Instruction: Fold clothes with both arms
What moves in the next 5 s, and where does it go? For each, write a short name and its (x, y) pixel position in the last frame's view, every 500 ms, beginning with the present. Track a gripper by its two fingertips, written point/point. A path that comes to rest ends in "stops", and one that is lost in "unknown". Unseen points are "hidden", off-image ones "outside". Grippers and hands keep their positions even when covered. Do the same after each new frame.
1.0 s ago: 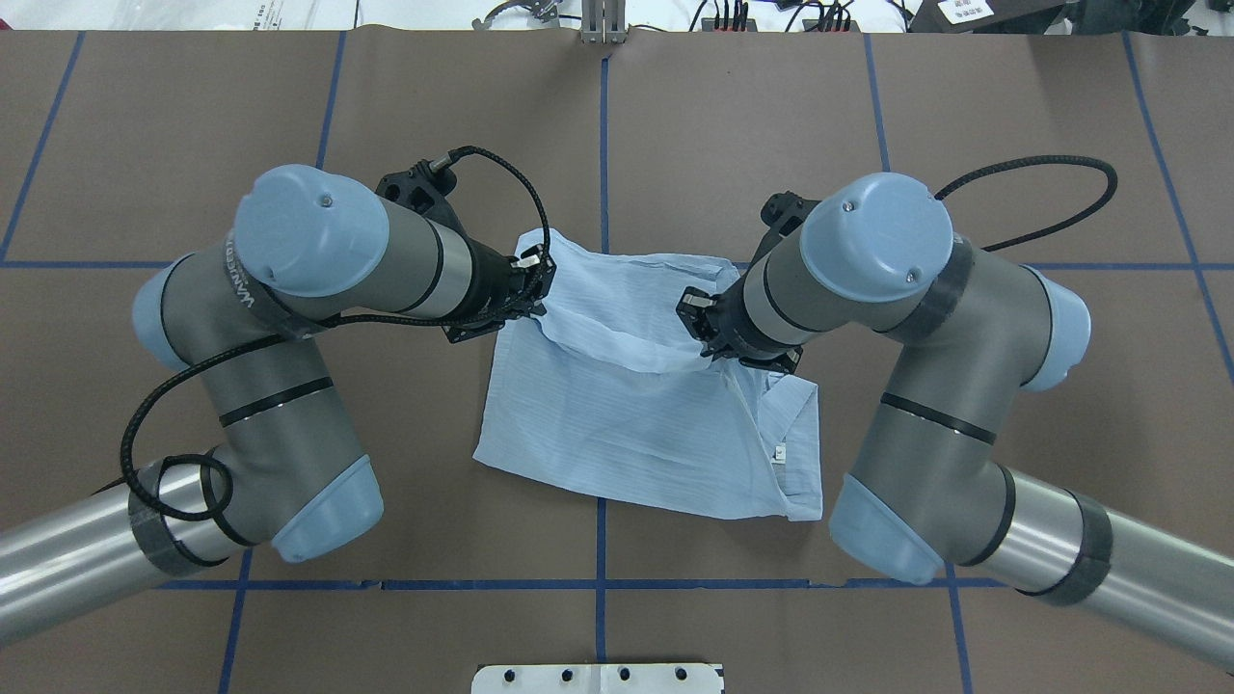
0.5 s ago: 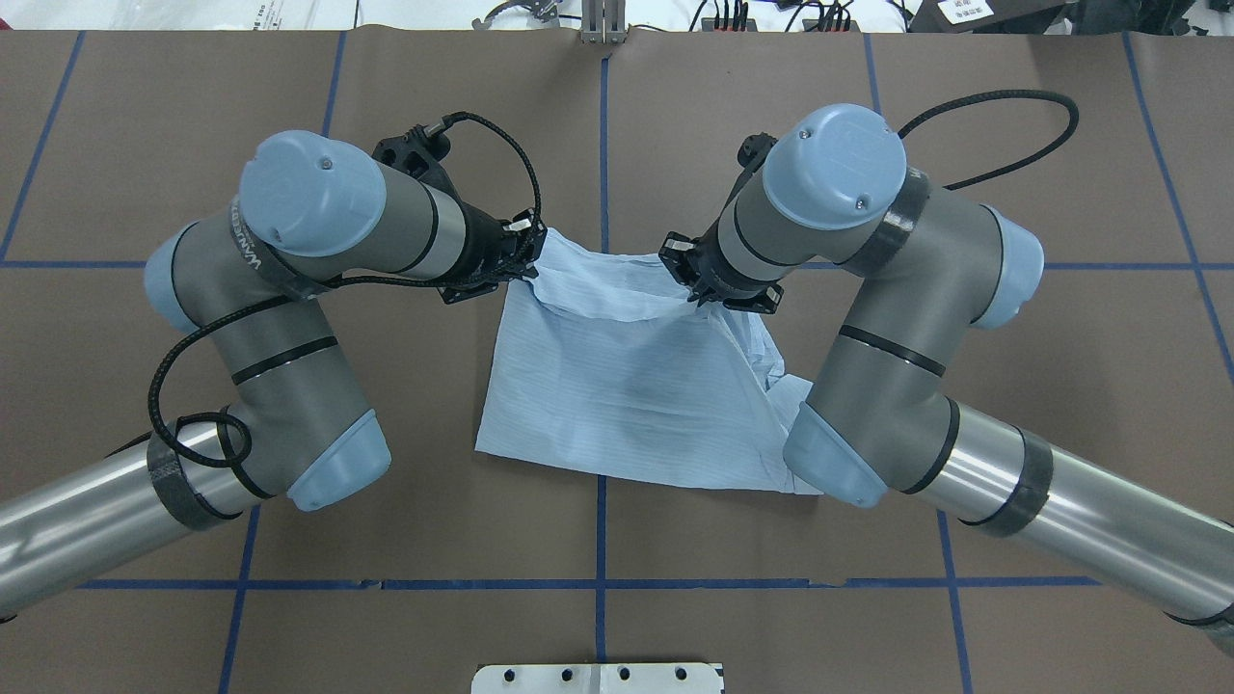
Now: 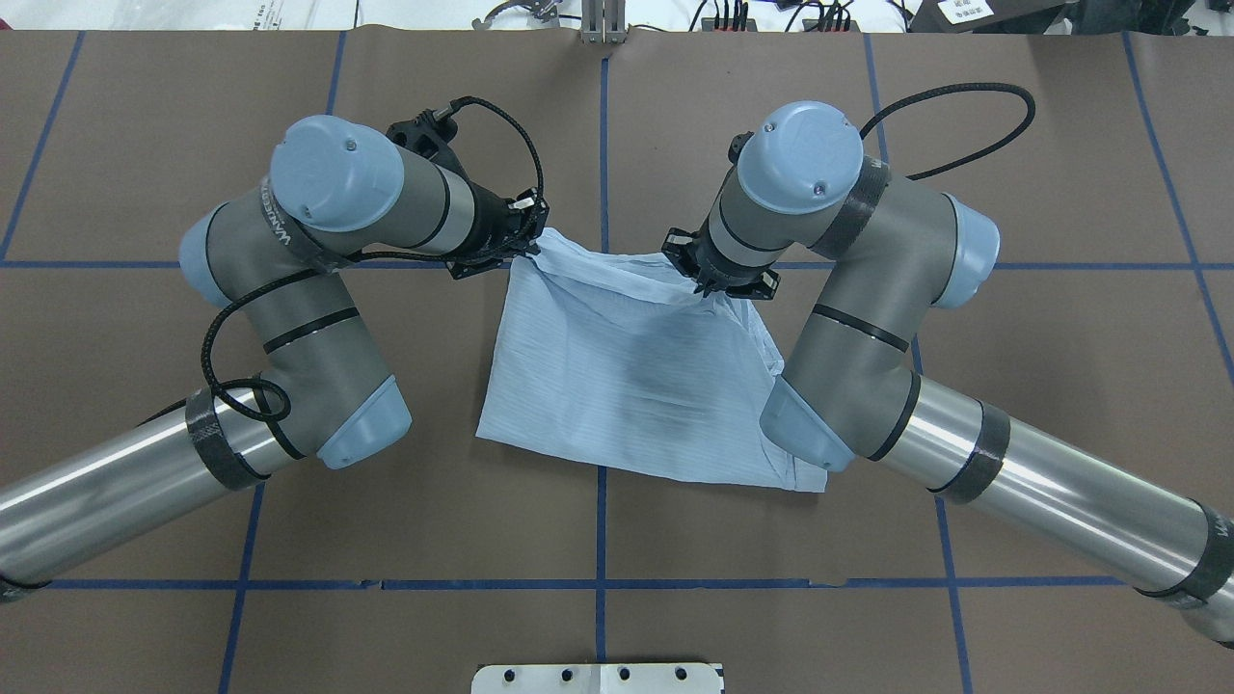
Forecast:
robot's left gripper: (531, 248)/(532, 247) (532, 232)/(533, 231) (526, 236)/(556, 213) (485, 237)/(543, 194) (357, 228)/(422, 197) (179, 191)/(254, 185) outside/(35, 182) outside outside outside outside
robot's right gripper: (701, 288)/(702, 288) (695, 267)/(697, 267) (683, 249)/(718, 265) (670, 226)/(738, 253) (774, 179)/(848, 185) (953, 164)/(1028, 147) (1109, 230)/(1179, 204) (1195, 266)/outside outside outside outside

